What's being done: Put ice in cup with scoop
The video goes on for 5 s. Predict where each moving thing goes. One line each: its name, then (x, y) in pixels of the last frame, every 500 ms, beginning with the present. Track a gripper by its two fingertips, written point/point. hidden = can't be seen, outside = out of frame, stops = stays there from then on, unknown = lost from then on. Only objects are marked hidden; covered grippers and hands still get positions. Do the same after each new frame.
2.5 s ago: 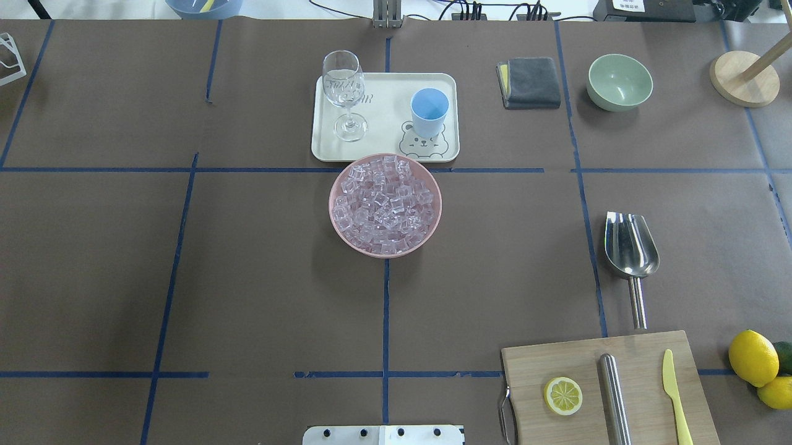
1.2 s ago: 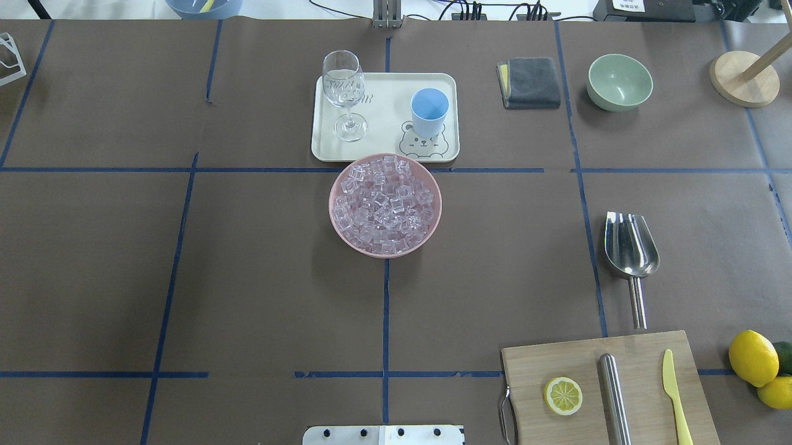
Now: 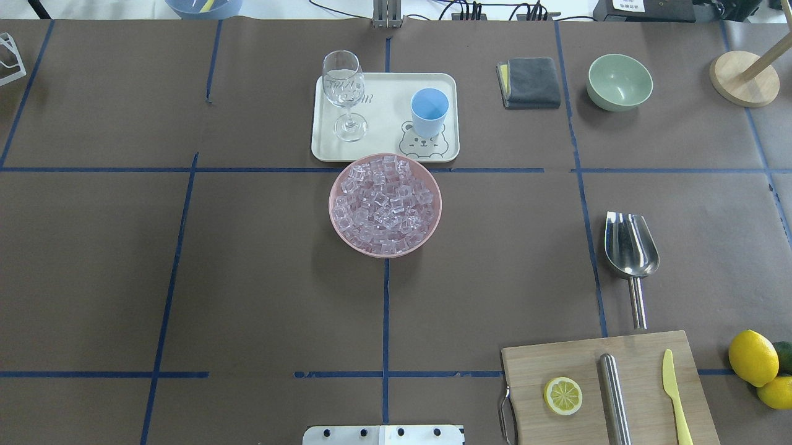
robot's left gripper: outside outside (134, 107)/(150, 144) (206, 156)/(213, 196) (265, 208)/(270, 250) (310, 229)/(315, 272) (316, 211)/(321, 253) (327, 189)/(332, 231) stops
robot's right gripper: outside outside outside outside outside (775, 212)/outside (759, 216)/outside (748, 221)/(791, 217) (707, 239)/(753, 237) (646, 269)/(695, 270) (601, 289)/(648, 291)

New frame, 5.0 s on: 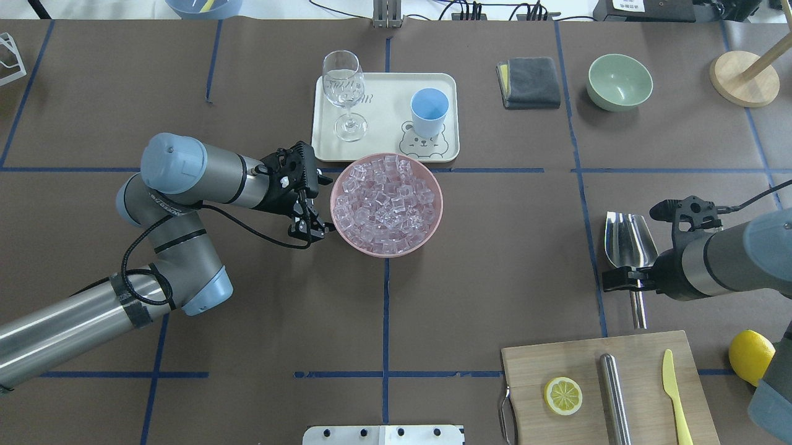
metal ice scoop: (632, 258) (632, 258) (632, 258) (621, 260) (605, 263) (583, 261) (547, 254) (505, 244) (464, 235) (437, 225) (409, 216)
robot's right gripper: (602, 288)/(649, 290) (605, 296)/(646, 297) (614, 303)/(641, 303) (619, 308)/(630, 308) (612, 313)/(623, 312) (605, 315)/(616, 310) (571, 287)/(580, 279) (546, 277)/(556, 267) (511, 270)/(520, 259) (490, 265)/(499, 254) (467, 257)/(476, 246)

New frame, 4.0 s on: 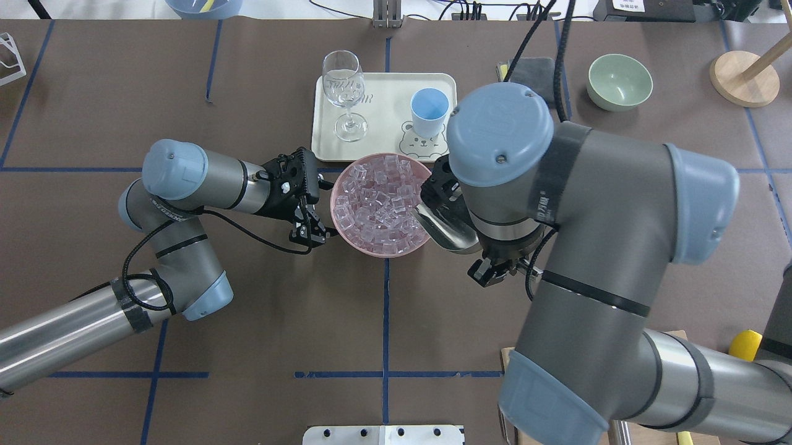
metal ice scoop: (464, 235) (437, 225) (409, 216) (401, 216) (397, 215) stops
robot's right gripper: (511, 270)/(520, 259) (490, 265)/(499, 254) (467, 257)/(476, 246) (462, 258)/(471, 248) (454, 258)/(462, 248) (455, 253)/(463, 243) (461, 247)/(469, 237) (454, 242)/(461, 232) (442, 240)/(449, 230) stops

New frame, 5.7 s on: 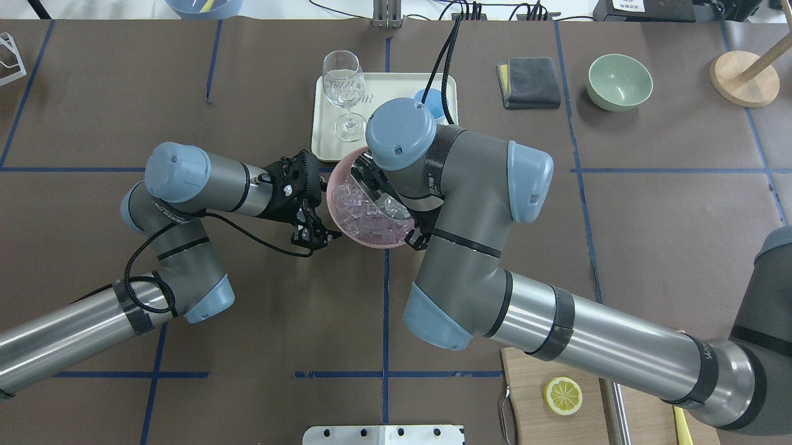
metal ice scoop: (398, 203) (416, 190) (441, 158) hidden hidden (491, 69) (497, 74) (497, 80) (498, 86) stops
robot's right gripper: (443, 239)/(451, 230) (464, 234)/(473, 225) (492, 202)/(501, 192) (515, 154)/(523, 144) (532, 116)/(539, 106) (546, 91)/(553, 81) (554, 92)/(560, 81) (554, 99)/(560, 88) (557, 107)/(563, 96) (557, 116)/(563, 105) (556, 114)/(563, 103)

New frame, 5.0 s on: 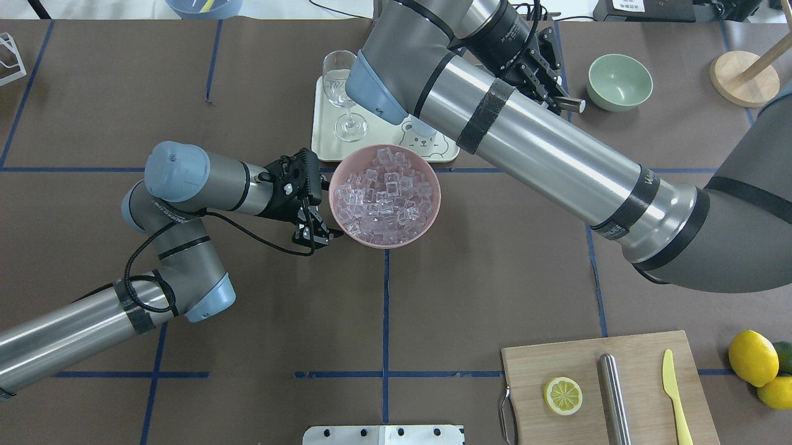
metal ice scoop: (499, 91) (500, 79) hidden (578, 81) (626, 129) (644, 177) (645, 218) (644, 244) (640, 246) (632, 246) (626, 246)
robot's right gripper: (556, 115)/(563, 104) (554, 107)/(561, 96) (563, 101)/(572, 93) (598, 127)/(610, 122) (645, 195)/(659, 192) (646, 248)/(658, 247) (648, 288)/(660, 287) (645, 302)/(657, 302) (635, 302)/(647, 302) (625, 300)/(649, 299) (608, 279)/(657, 278)

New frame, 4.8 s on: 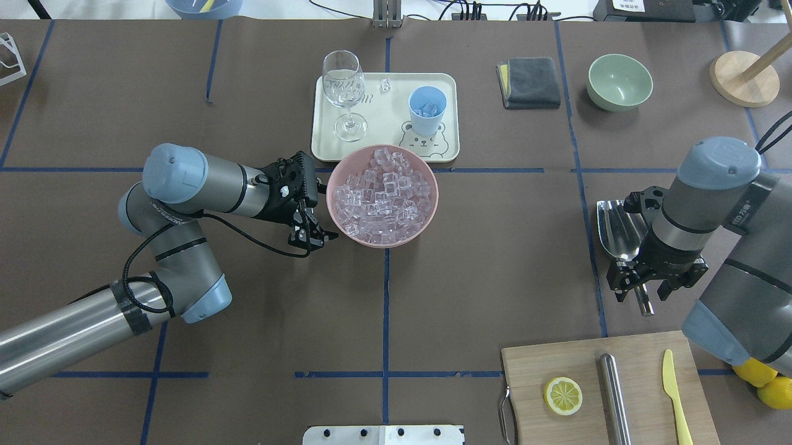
robot's left gripper: (329, 195)/(334, 237) (324, 187)/(329, 228) (290, 167)/(296, 207) (229, 132)/(239, 171) (117, 74)/(134, 113) outside outside outside outside outside outside
robot's right gripper: (614, 295)/(658, 293) (615, 232)/(665, 231) (695, 179)/(745, 169) outside outside outside outside stops

